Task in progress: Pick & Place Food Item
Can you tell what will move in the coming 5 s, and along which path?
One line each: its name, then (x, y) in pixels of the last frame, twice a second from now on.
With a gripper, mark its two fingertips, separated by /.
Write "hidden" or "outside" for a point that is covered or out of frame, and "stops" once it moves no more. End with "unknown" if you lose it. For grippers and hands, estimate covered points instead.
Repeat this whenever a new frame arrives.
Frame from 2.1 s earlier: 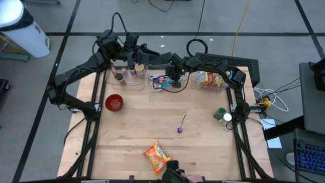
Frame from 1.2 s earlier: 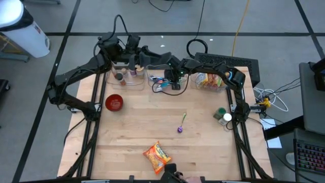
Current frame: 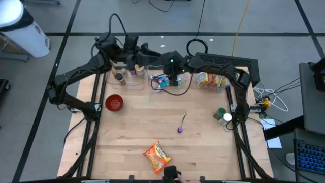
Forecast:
purple metallic spoon: (182, 124) (182, 124) (182, 124) (182, 124) hidden hidden hidden hidden (177, 87) (171, 76) (167, 79)
robot's left gripper: (160, 55)/(158, 59) (147, 68)/(144, 73) (143, 86)/(139, 92) (144, 91)/(141, 97) (144, 92)/(141, 99) (145, 91)/(143, 98) (146, 92)/(143, 98) (146, 90)/(144, 96) (147, 77)/(146, 83) (151, 71)/(151, 77) (154, 73)/(155, 79)
robot's right gripper: (166, 77)/(166, 73) (167, 85)/(166, 79) (177, 117)/(173, 112) (181, 123)/(177, 120) (187, 125)/(183, 122) (184, 125)/(181, 122) (186, 124)/(183, 122) (184, 117)/(184, 117) (180, 97)/(180, 97) (169, 74)/(169, 74) (166, 78)/(166, 78)

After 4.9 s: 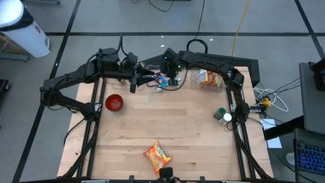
robot's left gripper: (154, 73)/(155, 78) (154, 73)/(155, 79) (154, 74)/(155, 79) (150, 78)/(148, 83) (143, 93)/(142, 99) (150, 128)/(150, 134) (150, 147)/(153, 153) (149, 148)/(152, 153) (148, 147)/(152, 150) (147, 148)/(151, 151) (152, 152)/(153, 152)
robot's right gripper: (166, 76)/(166, 76) (168, 82)/(168, 82) (167, 81)/(167, 79) (166, 73)/(167, 68) (168, 82)/(168, 77) (183, 115)/(182, 110) (188, 137)/(186, 132) (191, 143)/(189, 138) (190, 142)/(188, 138) stops

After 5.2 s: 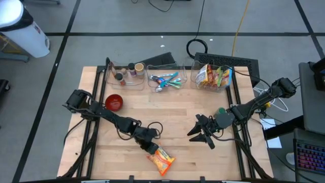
orange snack bag: (161, 160) (168, 146) (174, 137) (175, 142) (176, 146) (177, 147) (177, 145) (178, 130) (179, 114) (187, 86) (194, 67)
robot's left gripper: (154, 153)/(154, 153) (167, 145)/(167, 145) (174, 138)/(174, 138) (175, 142)/(175, 142) (175, 141)/(175, 141) (176, 138)/(176, 138) (176, 138)/(176, 138) (183, 127)/(183, 128) (183, 103)/(183, 104) (164, 72)/(163, 76) (149, 58)/(150, 63)
robot's right gripper: (189, 140)/(188, 136) (187, 137)/(185, 132) (184, 132)/(182, 127) (181, 130)/(179, 126) (179, 138)/(176, 133) (179, 138)/(177, 135) (178, 135)/(178, 135) (179, 130)/(179, 130) (182, 116)/(182, 116) (185, 85)/(185, 85) (199, 66)/(199, 66)

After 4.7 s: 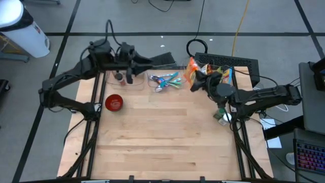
orange snack bag: (192, 72) (196, 64) (197, 67) (199, 68) (199, 69) (197, 71) stops
robot's left gripper: (154, 62)/(154, 67) (150, 60)/(149, 65) (149, 62)/(149, 67) (149, 64)/(149, 69) (149, 63)/(149, 68) (149, 65)/(149, 70) stops
robot's right gripper: (194, 72)/(194, 72) (198, 63)/(198, 63) (199, 64)/(199, 64) (203, 65)/(203, 65) (200, 65)/(200, 65) (196, 69)/(196, 69) (191, 70)/(192, 70) (190, 64)/(194, 64) (193, 70)/(197, 70) (192, 63)/(197, 62) (195, 71)/(200, 66)

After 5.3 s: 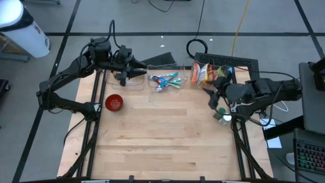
green-lidded spice jar: (219, 114) (219, 114) (219, 114) hidden hidden (212, 110) (202, 106) (189, 103) (183, 105) (182, 102) (185, 95)
robot's left gripper: (147, 67)/(147, 72) (149, 71)/(149, 76) (160, 80)/(159, 85) (167, 88)/(167, 93) (168, 86)/(168, 90) (168, 86)/(168, 90) (174, 93)/(174, 99) (183, 102)/(184, 107) (182, 101)/(183, 108) (182, 104)/(182, 110) (184, 98)/(183, 104)
robot's right gripper: (201, 86)/(204, 80) (218, 105)/(221, 100) (222, 106)/(225, 99) (223, 117)/(227, 108) (219, 116)/(223, 108) (220, 115)/(222, 110) (200, 106)/(202, 101) (192, 106)/(193, 100) (186, 106)/(186, 100) (185, 105)/(185, 99) (183, 97)/(183, 87)

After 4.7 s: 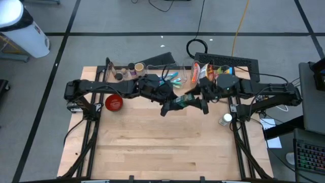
green-lidded spice jar: (183, 101) (185, 91) (186, 85) (185, 87) (185, 89) (183, 96) (180, 100) (177, 98) (174, 93) (172, 88) (137, 68)
robot's left gripper: (182, 103)/(182, 109) (186, 95)/(185, 101) (186, 86)/(187, 93) (186, 87)/(187, 93) (186, 85)/(187, 96) (184, 85)/(184, 97) (185, 87)/(185, 98) (184, 91)/(184, 100) (184, 92)/(184, 98) (179, 83)/(179, 89) (143, 60)/(146, 66)
robot's right gripper: (185, 103)/(185, 96) (183, 94)/(181, 84) (185, 91)/(184, 80) (185, 88)/(184, 82) (184, 90)/(184, 84) (182, 97)/(181, 92) (178, 102)/(177, 96) (178, 102)/(177, 96) (178, 102)/(177, 96) (179, 101)/(178, 92) (181, 92)/(180, 83)

